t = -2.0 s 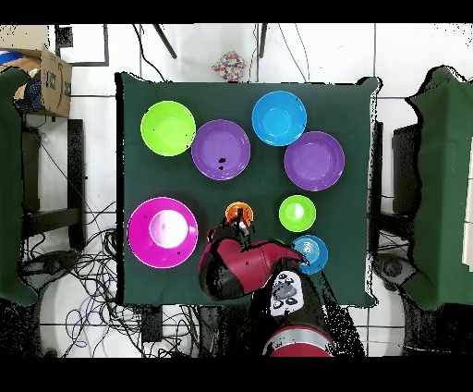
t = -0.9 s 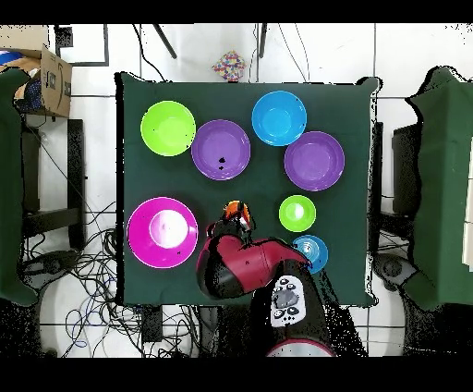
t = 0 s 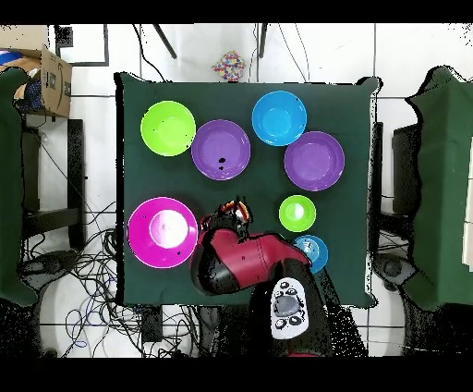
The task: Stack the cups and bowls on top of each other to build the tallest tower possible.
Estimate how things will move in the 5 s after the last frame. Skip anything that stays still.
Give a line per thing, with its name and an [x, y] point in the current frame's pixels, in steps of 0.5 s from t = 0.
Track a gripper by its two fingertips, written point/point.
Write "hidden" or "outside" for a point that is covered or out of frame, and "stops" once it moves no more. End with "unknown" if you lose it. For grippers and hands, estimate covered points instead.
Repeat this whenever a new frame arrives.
gripper: [223, 203]/[236, 197] [221, 198]/[236, 193] [209, 199]/[225, 193] [199, 195]/[215, 189] [213, 179]/[229, 174] [211, 166]/[228, 161] [219, 147]/[236, 141] [243, 138]/[259, 132] [255, 143]/[270, 138] [255, 142]/[270, 136] [252, 135]/[268, 129]

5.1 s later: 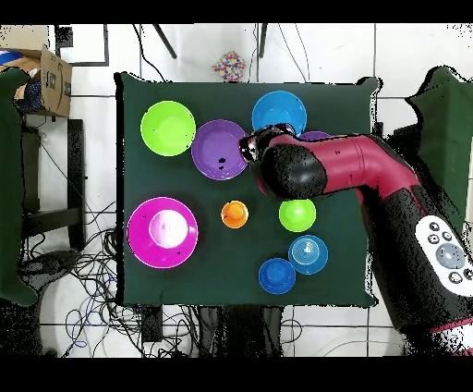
gripper: [253, 133]/[269, 127] [267, 136]/[283, 129] [282, 147]/[297, 140] [282, 156]/[296, 149] [279, 167]/[292, 159] [278, 176]/[291, 168] [281, 182]/[294, 174] [284, 184]/[297, 176] [287, 192]/[299, 184] [282, 199]/[294, 191] [277, 205]/[289, 197]

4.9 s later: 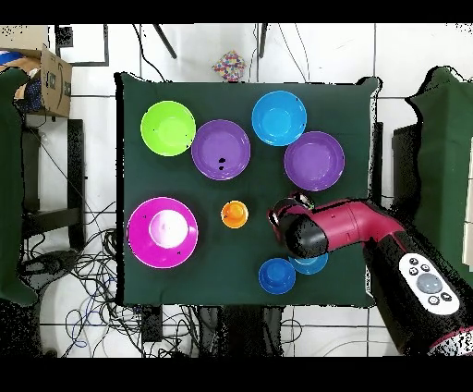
lime green cup: [297, 213] [297, 213] [297, 213] [297, 212] [288, 215] [282, 219] [283, 218] [285, 217] [287, 216] [290, 216] [296, 217]
gripper: [279, 203]/[290, 195] [278, 209]/[290, 200] [278, 215]/[290, 207] [270, 222]/[281, 214] [266, 227]/[277, 220] [266, 229]/[277, 221] [267, 229]/[278, 221] [269, 226]/[280, 219] [273, 221]/[284, 214] [273, 219]/[284, 212] [278, 212]/[289, 205]

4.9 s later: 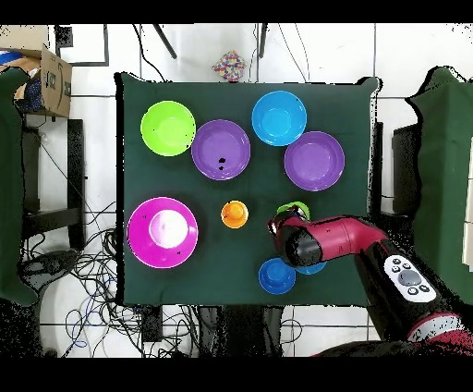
lime green cup: [293, 217] [311, 217] [309, 209] stops
gripper: [276, 214]/[288, 207] [284, 204]/[296, 197] [283, 199]/[296, 192] [281, 198]/[293, 190] [280, 197]/[292, 190] [281, 197]/[293, 191] [285, 194]/[297, 187] [287, 193]/[300, 186] [292, 197]/[304, 191] [296, 204]/[309, 198] [299, 211]/[312, 205]

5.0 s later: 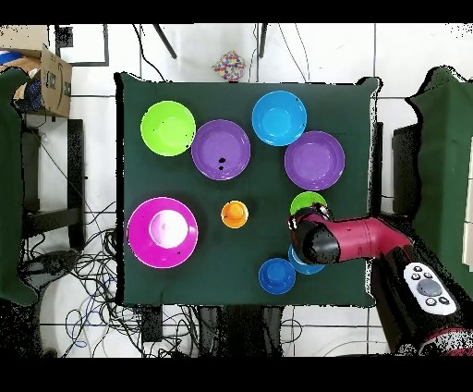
lime green cup: [308, 209] [307, 209] [307, 209] [305, 210] [305, 212] [303, 214] stops
gripper: [299, 211]/[312, 205] [297, 216]/[309, 210] [297, 216]/[309, 210] [296, 219]/[308, 213] [294, 222]/[306, 215] [289, 221]/[301, 215] [285, 221]/[297, 215] [287, 220]/[299, 213] [289, 217]/[301, 211] [287, 219]/[299, 212] [284, 221]/[296, 215]

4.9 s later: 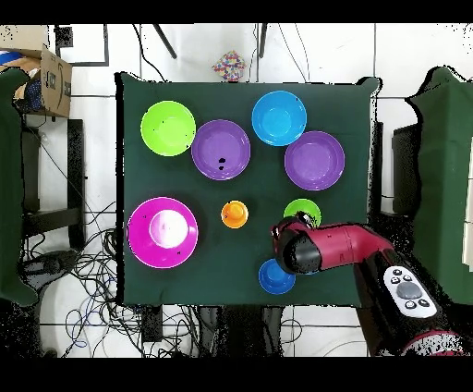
lime green cup: [302, 216] [302, 216] [302, 216] [301, 217] [301, 217] [299, 217] [295, 215] [290, 213] [288, 209] [289, 207] [296, 204]
gripper: [284, 221]/[296, 214] [281, 222]/[293, 216] [275, 225]/[286, 218] [272, 224]/[283, 217] [272, 223]/[284, 217] [274, 220]/[285, 213] [272, 219]/[284, 212] [270, 220]/[282, 213] [273, 218]/[280, 214] [274, 216]/[280, 213] [277, 212]/[281, 210]

